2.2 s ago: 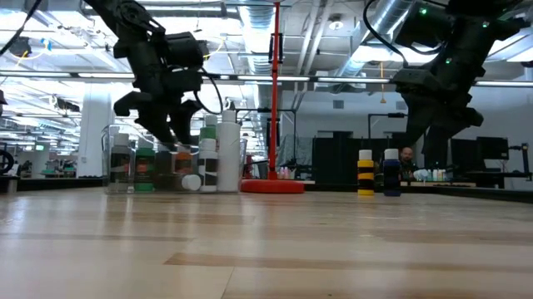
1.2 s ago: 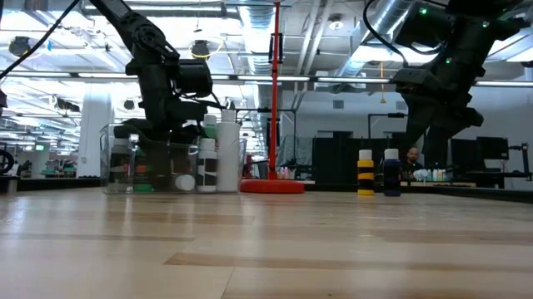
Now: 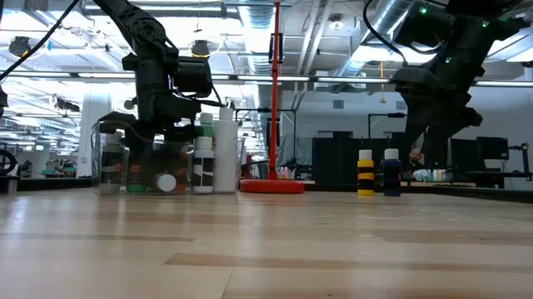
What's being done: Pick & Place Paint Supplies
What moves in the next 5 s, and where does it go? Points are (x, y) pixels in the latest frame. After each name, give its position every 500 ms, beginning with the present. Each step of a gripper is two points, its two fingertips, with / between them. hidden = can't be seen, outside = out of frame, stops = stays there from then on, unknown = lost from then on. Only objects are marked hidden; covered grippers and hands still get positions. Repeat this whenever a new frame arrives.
brown paint bottle: (165, 182) (161, 182) (160, 182) (162, 182) (156, 182) (159, 165) (163, 144) (173, 105) (188, 52) (205, 2) hidden
robot's left gripper: (166, 180)/(147, 180) (159, 181)/(150, 181) (163, 162)/(162, 162) (167, 172)/(152, 172) (164, 182)/(142, 184) (156, 185)/(144, 186) (170, 153)/(160, 154) (177, 111)/(171, 111) (195, 48)/(194, 44) outside outside
robot's right gripper: (405, 146)/(421, 153) (405, 145)/(420, 153) (405, 145)/(420, 153) (405, 145)/(420, 153) (404, 145)/(420, 153) (405, 145)/(419, 153) (405, 145)/(420, 153) (371, 118)/(385, 134) (335, 61)/(341, 86) (307, 10)/(309, 34) outside/(262, 5)

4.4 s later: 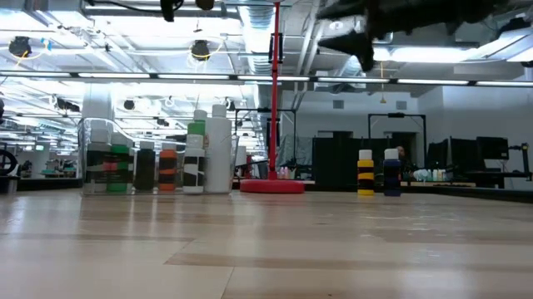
brown paint bottle: (205, 2) hidden hidden hidden hidden (283, 7) (279, 16) (275, 24) (271, 31) (267, 38) (265, 42)
robot's left gripper: outside outside outside outside outside outside (247, 15)/outside (253, 37)/(248, 9) (256, 41)/(251, 13) (256, 39)/(252, 11) (255, 43)/(249, 15)
robot's right gripper: (317, 18)/(318, 43) outside/(270, 13) outside outside outside outside/(274, 1) (295, 20)/(294, 30) (284, 30)/(284, 41) (286, 33)/(286, 44) (279, 50)/(279, 59) (280, 44)/(279, 54)

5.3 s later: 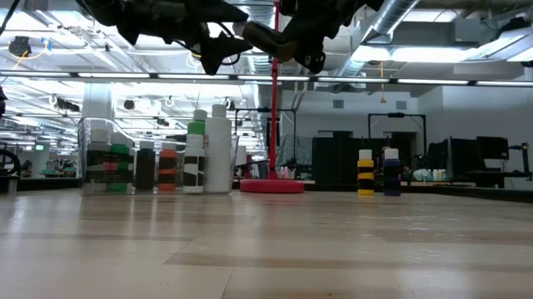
brown paint bottle: (265, 41) (266, 38) (266, 38) (266, 37) (243, 51) (205, 74) (167, 97) (150, 118) (147, 138) (143, 158) (143, 163)
robot's left gripper: (253, 45)/(248, 19) (252, 36)/(248, 21) (252, 37)/(247, 16) (251, 31)/(248, 20) (251, 29)/(247, 18) (233, 32)/(231, 22) (166, 70)/(168, 64) (145, 114)/(147, 111) (143, 137)/(145, 138) (144, 138)/(146, 138) (159, 129)/(164, 128)
robot's right gripper: (280, 43)/(279, 54) (280, 41)/(280, 52) (280, 40)/(279, 51) (281, 41)/(280, 52) (280, 33)/(278, 56) (319, 3)/(314, 37) (350, 17)/(344, 48) (339, 16)/(334, 47) (338, 14)/(333, 46) (337, 14)/(332, 46) (339, 52)/(342, 71)

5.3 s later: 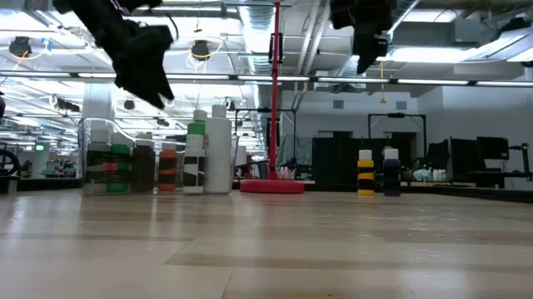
dark blue paint bottle: (391, 173) (391, 173) (391, 173) (391, 173) (391, 173) (389, 173) (389, 173) (329, 155) (271, 151) (238, 163) (236, 167)
robot's left gripper: (163, 109)/(172, 103) (180, 56)/(189, 38) (180, 55)/(190, 36) (180, 55)/(190, 36) (181, 54)/(191, 35) (181, 53)/(191, 34) (182, 52)/(192, 33) (184, 53)/(194, 34) (188, 59)/(199, 41) stops
robot's right gripper: (353, 58)/(357, 74) (393, 117)/(405, 124) (391, 150)/(403, 153) (381, 159)/(395, 163) (382, 166)/(396, 169) (379, 165)/(388, 167) (378, 164)/(387, 167) (342, 146)/(348, 152) (259, 129)/(263, 134) (226, 152)/(233, 155) (226, 139)/(236, 146)

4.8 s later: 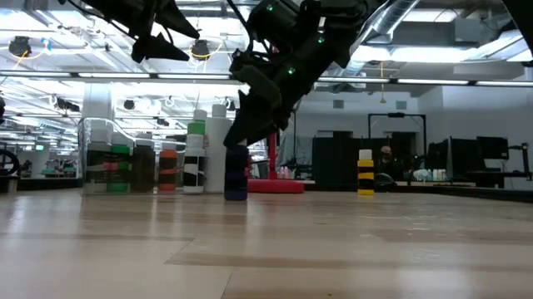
dark blue paint bottle: (236, 167) (236, 167) (236, 167) (236, 167) (236, 167) (236, 167) (239, 157) (234, 42) (213, 65) (192, 88) (177, 108)
robot's left gripper: (189, 59)/(199, 39) (198, 54)/(199, 31) (232, 104)/(228, 88) (248, 127)/(244, 119) (247, 137)/(243, 131) (246, 145)/(244, 142) (247, 136)/(247, 134) (232, 34)/(233, 25) (186, 48)/(188, 42) (183, 72)/(187, 68) (179, 96)/(184, 93)
robot's right gripper: (226, 147)/(234, 150) (253, 97)/(261, 109) (326, 62)/(331, 74) (330, 58)/(335, 72) (331, 57)/(335, 71) (331, 57)/(335, 71) (331, 57)/(335, 71) (333, 59)/(337, 72) (333, 59)/(337, 72) (333, 59)/(337, 72) (336, 71)/(340, 83)

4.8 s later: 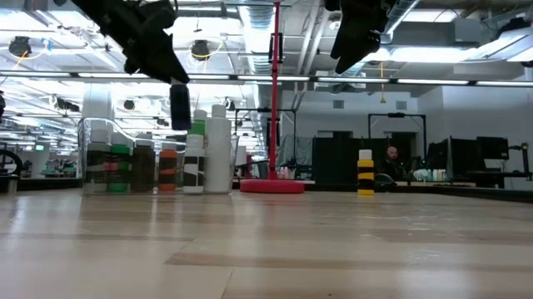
dark blue paint bottle: (180, 101) (173, 119) (166, 137) (162, 156) (165, 163) stops
robot's left gripper: (184, 84)/(188, 81) (181, 102)/(186, 99) (167, 123)/(173, 122) (167, 132)/(172, 132) (170, 141)/(175, 141) (172, 139)/(178, 140) (179, 131)/(189, 128) (181, 88)/(192, 78) (182, 64)/(192, 49) stops
robot's right gripper: (332, 59)/(337, 72) (336, 84)/(342, 96) (332, 82)/(338, 94) (332, 82)/(338, 94) (332, 82)/(338, 94) (335, 89)/(345, 101) (363, 110)/(377, 116) (378, 136)/(394, 138) (370, 167)/(386, 166) (356, 181)/(372, 180) (358, 179)/(361, 179)

